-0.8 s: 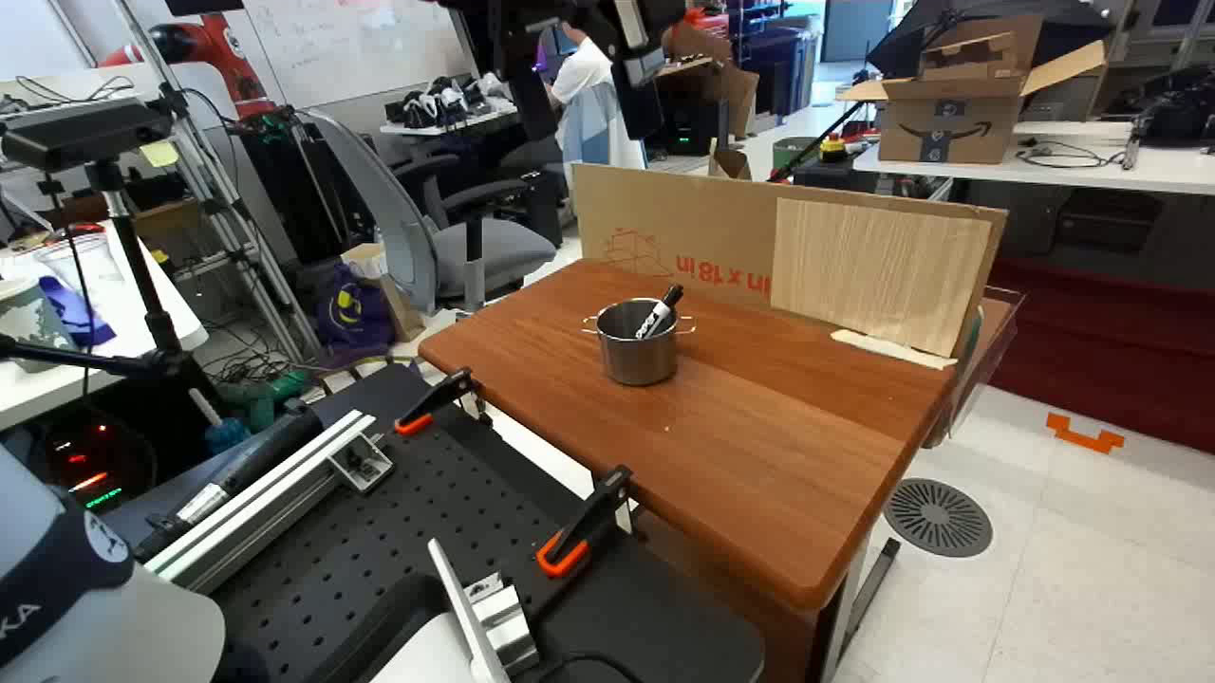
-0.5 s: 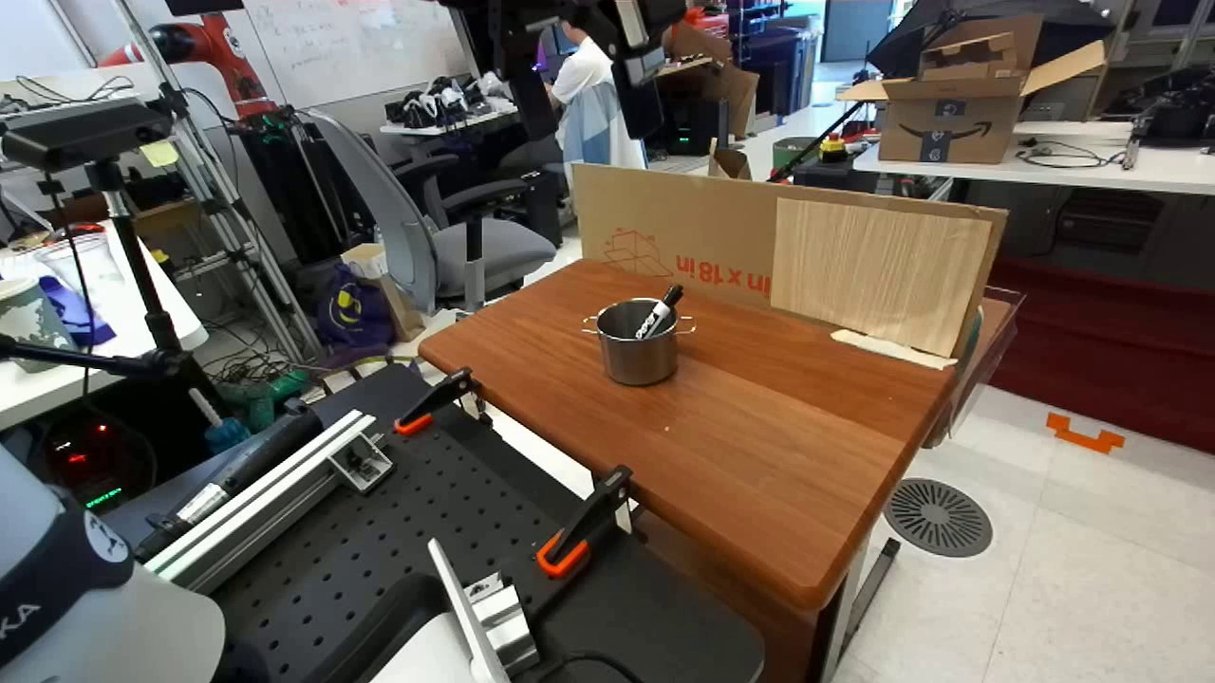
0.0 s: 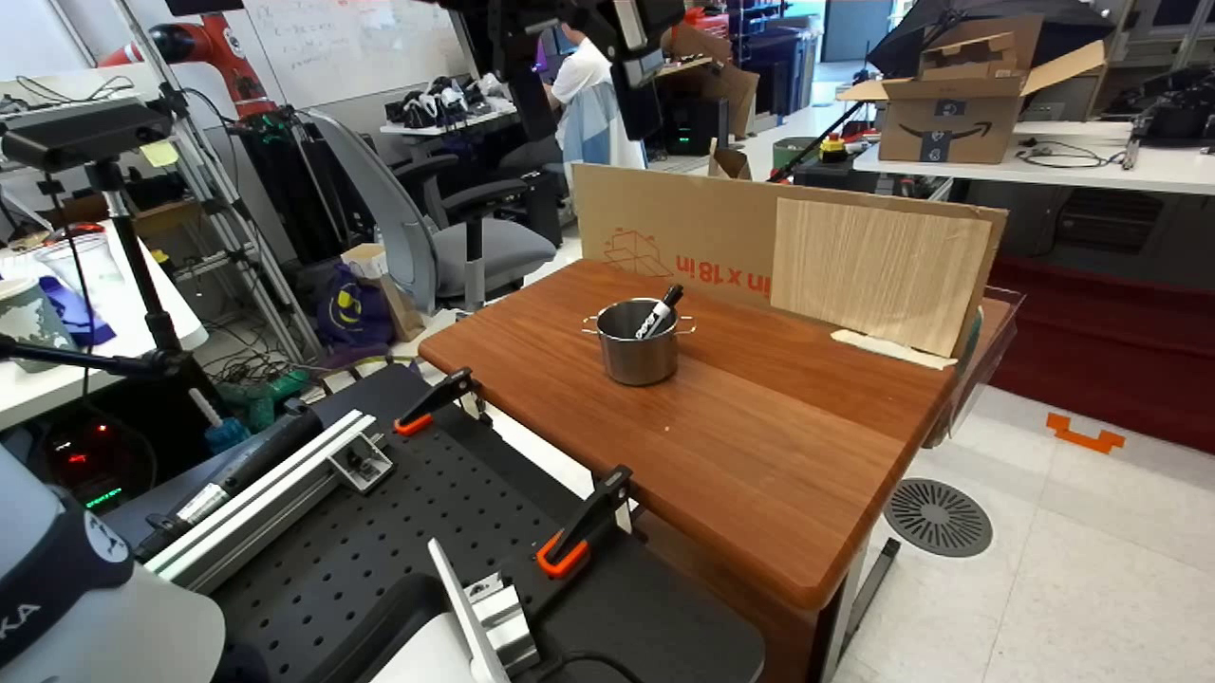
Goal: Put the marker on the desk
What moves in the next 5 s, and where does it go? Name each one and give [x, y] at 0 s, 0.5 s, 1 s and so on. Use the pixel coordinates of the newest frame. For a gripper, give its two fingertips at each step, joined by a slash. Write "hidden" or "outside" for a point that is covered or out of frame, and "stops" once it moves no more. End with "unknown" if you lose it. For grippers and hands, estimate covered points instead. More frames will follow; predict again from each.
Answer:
black and white marker: [649, 324] [649, 324] [649, 324] [649, 324] [649, 324] [648, 324] [650, 312] [658, 279] [658, 245] [631, 246] [607, 267]
gripper: [645, 133]/[550, 138] [670, 198]/[586, 191] [713, 257]/[642, 244] [709, 272]/[647, 256] [697, 293]/[640, 273] [685, 298]/[655, 287] [675, 296]/[664, 292] [686, 266]/[674, 262] [687, 207]/[675, 205] [653, 204]/[642, 202] [626, 239]/[615, 237]

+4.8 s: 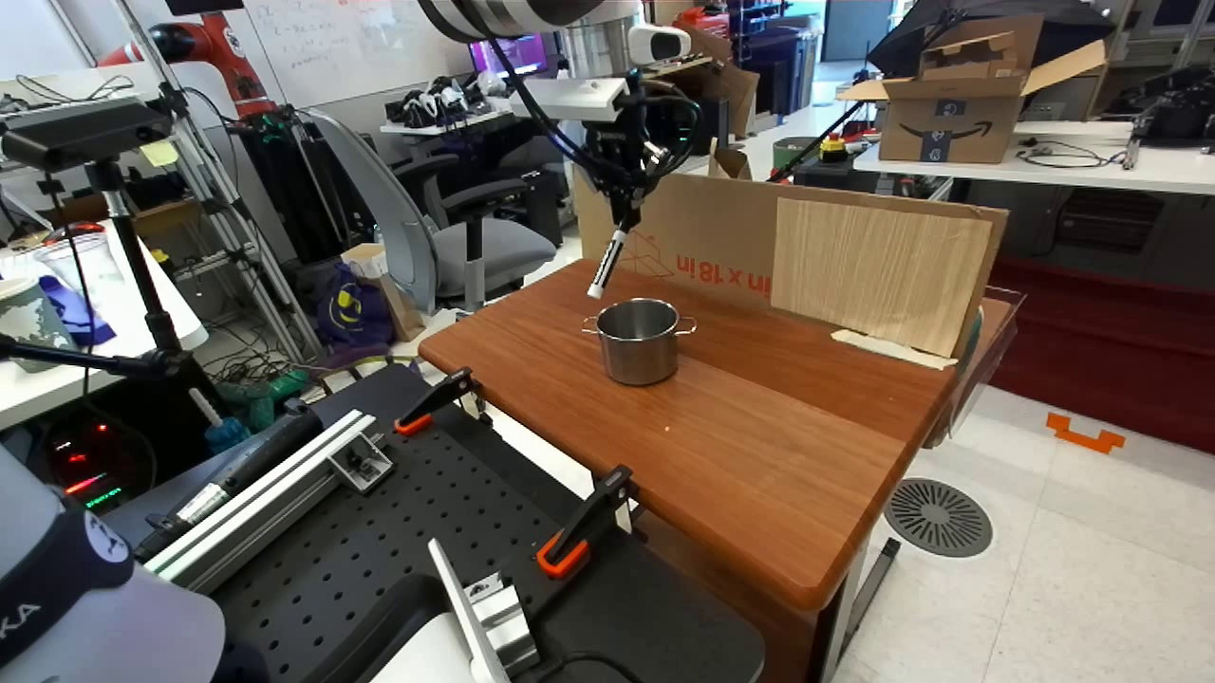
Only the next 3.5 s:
black and white marker: [611, 254] [600, 286] [591, 314] [596, 321] stops
gripper: [634, 223]/[623, 222] [618, 262]/[608, 260] [618, 296]/[608, 293] [617, 313]/[606, 310] [628, 318]/[590, 307] [636, 319]/[588, 305] [640, 302]/[592, 290] [644, 249]/[594, 246]

